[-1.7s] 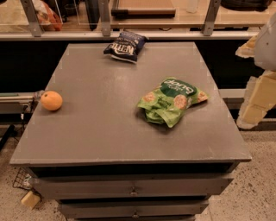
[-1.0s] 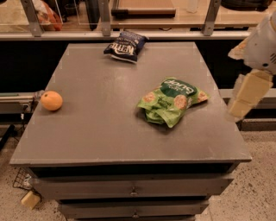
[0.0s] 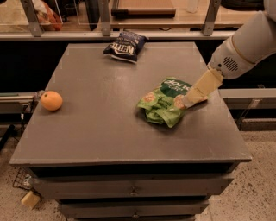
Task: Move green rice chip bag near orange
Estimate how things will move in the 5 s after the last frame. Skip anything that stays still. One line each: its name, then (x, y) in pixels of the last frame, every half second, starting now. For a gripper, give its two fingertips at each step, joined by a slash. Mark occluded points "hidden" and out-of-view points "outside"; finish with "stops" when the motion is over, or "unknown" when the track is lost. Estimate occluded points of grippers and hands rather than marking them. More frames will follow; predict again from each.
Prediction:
robot gripper: (186, 103)/(208, 68) (167, 103)/(192, 74) (161, 102)/(180, 82) (162, 101)/(172, 90) (163, 100)/(171, 91) (165, 92)/(170, 84) (171, 70)/(169, 65) (168, 71)/(166, 66) (178, 77)/(176, 73) (179, 85)/(184, 77) (162, 93)/(190, 74)

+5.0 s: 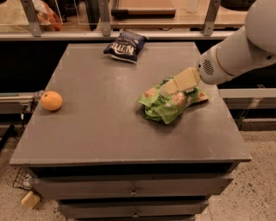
green rice chip bag: (172, 99) (172, 99) (172, 99) (173, 96) (173, 96) (173, 96) (172, 94) (162, 91) (153, 89) (155, 99) (157, 110)
robot gripper: (162, 93)/(190, 74) (154, 98)/(182, 78) (145, 103)/(175, 82) (150, 101)/(167, 86) (152, 99)/(163, 89) (153, 99)/(162, 89) (154, 97)/(161, 88) (154, 89)/(157, 82) (150, 76)/(150, 70) (142, 75)/(142, 65) (138, 77)/(139, 65)

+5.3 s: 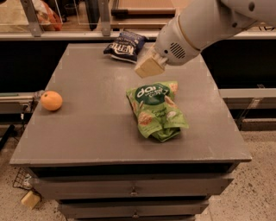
green rice chip bag: (157, 110) (157, 110) (157, 110) (157, 110) (157, 110) (156, 107) (156, 102) (149, 92) (128, 91) (107, 90) (96, 91)
robot gripper: (138, 74)/(138, 65) (141, 89)/(153, 68) (144, 104)/(169, 71) (150, 109)/(175, 79) (153, 113)/(175, 86) (157, 109)/(162, 100) (160, 101)/(161, 95) (150, 87)/(150, 82) (129, 86)/(129, 80) (109, 85)/(108, 79) (96, 85)/(96, 79)

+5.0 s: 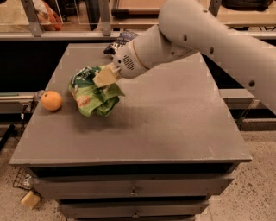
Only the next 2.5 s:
green rice chip bag: (96, 91) (93, 91) (92, 92) (92, 97) stops
robot gripper: (96, 85)/(96, 79) (94, 86)/(94, 81) (93, 88)/(93, 82) (86, 93)/(104, 76) (102, 90)/(127, 63) (142, 81)/(165, 52)

